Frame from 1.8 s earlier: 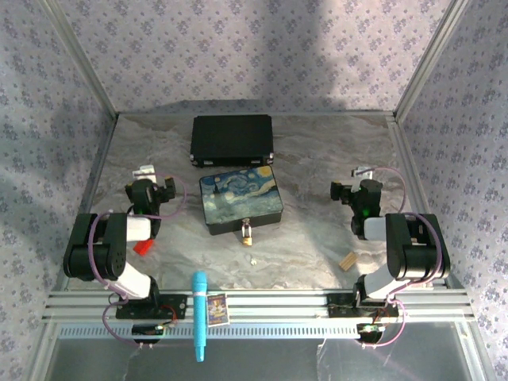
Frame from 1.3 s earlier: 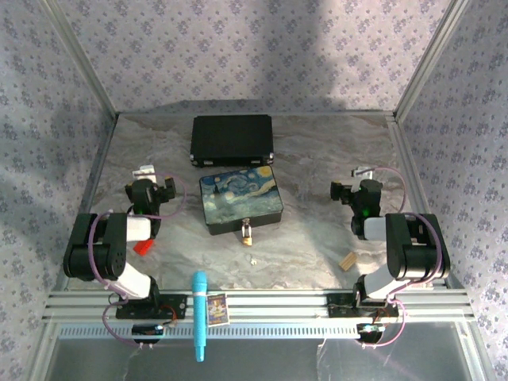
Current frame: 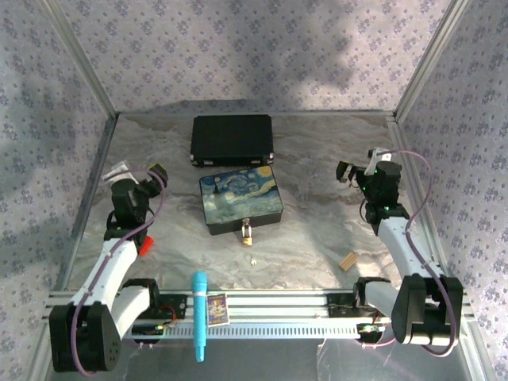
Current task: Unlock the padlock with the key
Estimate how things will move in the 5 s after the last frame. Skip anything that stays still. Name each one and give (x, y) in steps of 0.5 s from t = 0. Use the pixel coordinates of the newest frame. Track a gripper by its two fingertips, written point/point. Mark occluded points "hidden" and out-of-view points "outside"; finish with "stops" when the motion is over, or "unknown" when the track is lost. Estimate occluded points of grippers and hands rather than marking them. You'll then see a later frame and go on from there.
Starry Night tin box: (240, 199) (244, 198) (248, 196) stops
robot's left gripper: (133, 181)/(156, 167) (193, 213)/(213, 201) (222, 224)/(241, 217) (201, 224)/(221, 213) (197, 211)/(214, 199) (190, 217)/(209, 205) (196, 224)/(213, 213) (229, 233)/(240, 223) (242, 247)/(250, 224) (256, 239)/(258, 217) (256, 234)/(256, 226)
robot's right gripper: (344, 163)/(371, 169) (291, 207)/(313, 205) (261, 242)/(277, 237) (251, 250)/(263, 247) (250, 256)/(263, 251) (251, 262)/(261, 258) (254, 259)/(255, 259) (256, 253)/(256, 253) (252, 237)/(252, 237) (244, 234)/(244, 234) (253, 236)/(253, 236)

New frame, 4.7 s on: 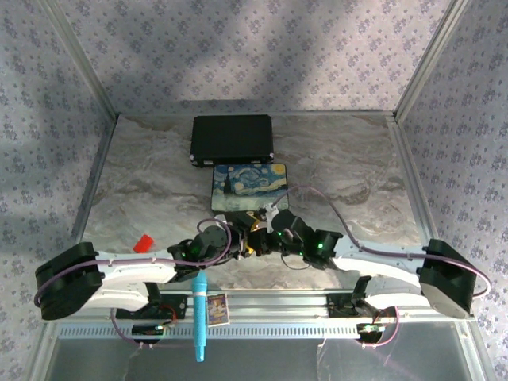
robot's left gripper: (257, 237)/(258, 221) (255, 232)/(255, 229) (255, 231)/(255, 230) (256, 209)/(256, 209) (251, 206)/(251, 206) (248, 203)/(248, 203) (245, 203)/(245, 203) (233, 213)/(243, 203) (238, 225)/(250, 222) (243, 228)/(257, 225) (249, 227)/(257, 226)
robot's right gripper: (247, 237)/(247, 237) (254, 236)/(255, 236) (254, 236)/(266, 235) (256, 217)/(261, 218) (251, 215)/(253, 216) (245, 216)/(246, 217) (244, 216)/(244, 216) (254, 223)/(254, 223) (278, 230)/(278, 230) (282, 233)/(282, 233) (281, 237)/(281, 237)

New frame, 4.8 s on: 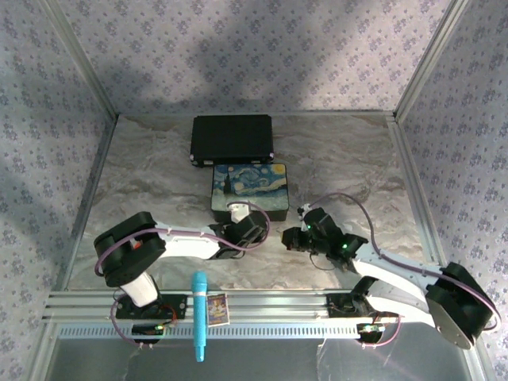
robot's left gripper: (248, 227)/(258, 225) (247, 230)/(257, 228) (249, 231)/(255, 229) (253, 230)/(256, 228) (257, 227)/(258, 225) (260, 226)/(261, 224) (261, 225)/(262, 223) stops
robot's right gripper: (283, 237)/(283, 237) (279, 238)/(279, 238) (279, 240)/(279, 240) (276, 240)/(276, 240) (270, 238)/(270, 238) (272, 237)/(272, 237) (271, 236)/(271, 236) (273, 235)/(273, 235) (274, 233)/(274, 233) (273, 231)/(273, 231) (270, 227)/(272, 231)

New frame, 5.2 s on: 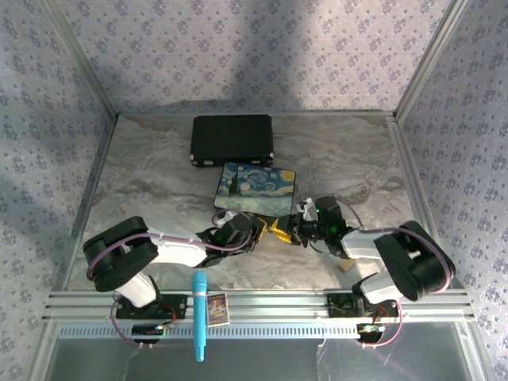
robot's left gripper: (263, 227)/(264, 225) (261, 228)/(262, 225) (262, 230)/(263, 228) (256, 232)/(257, 230) stops
robot's right gripper: (272, 227)/(276, 232) (275, 237)/(277, 238) (271, 233)/(274, 235) (272, 243)/(283, 235) (264, 247)/(270, 237) (263, 241)/(267, 235) (262, 241)/(264, 237) (264, 239)/(264, 238) stops

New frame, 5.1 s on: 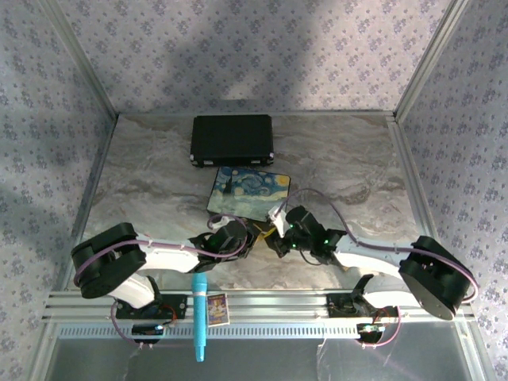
Starry Night tin box: (249, 198) (250, 199) (248, 199) (238, 198) (237, 197) stops
small metal key: (263, 234) (263, 234) (260, 241) (245, 244) hidden hidden hidden hidden hidden hidden hidden
robot's left gripper: (259, 234)/(259, 232) (260, 235)/(261, 233) (256, 236)/(257, 235) (235, 237)/(238, 235) (230, 236)/(237, 234) (229, 243)/(233, 242) (226, 241)/(231, 241) (232, 241)/(241, 242) (222, 232)/(252, 234) (205, 222)/(235, 216) (195, 229)/(219, 218)
robot's right gripper: (266, 237)/(267, 235) (268, 227)/(286, 217) (277, 205)/(297, 204) (267, 202)/(285, 201) (266, 201)/(283, 200) (264, 200)/(282, 199) (264, 199)/(281, 199) (264, 199)/(281, 198) (264, 197)/(289, 194) (264, 206)/(285, 198) (241, 244)/(256, 235)

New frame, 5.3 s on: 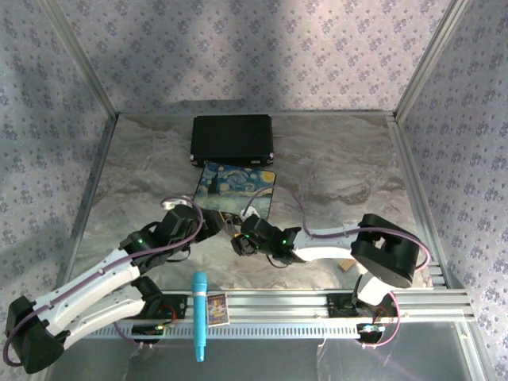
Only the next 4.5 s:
Starry Night tin box: (234, 195) (234, 194) (233, 193) (241, 194) (250, 195) (256, 193) (258, 189) (259, 187) stops
brass padlock: (233, 230) (234, 229) (234, 229) (246, 229) (261, 231) (270, 229) (272, 226) (275, 223) (277, 221) (279, 221)
robot's left gripper: (195, 230)/(218, 218) (194, 232)/(218, 220) (192, 233)/(216, 221) (190, 218)/(218, 213) (225, 202)/(246, 221) (242, 208)/(250, 223) (247, 210)/(253, 220) (251, 210)/(257, 221) (255, 209)/(260, 219) (256, 209)/(261, 219)
robot's right gripper: (236, 240)/(250, 233) (233, 233)/(244, 228) (234, 235)/(243, 231) (245, 238)/(251, 235) (265, 239)/(271, 238) (270, 236)/(276, 236) (269, 231)/(275, 233) (272, 227)/(277, 229) (276, 223)/(280, 225) (276, 221)/(280, 224)

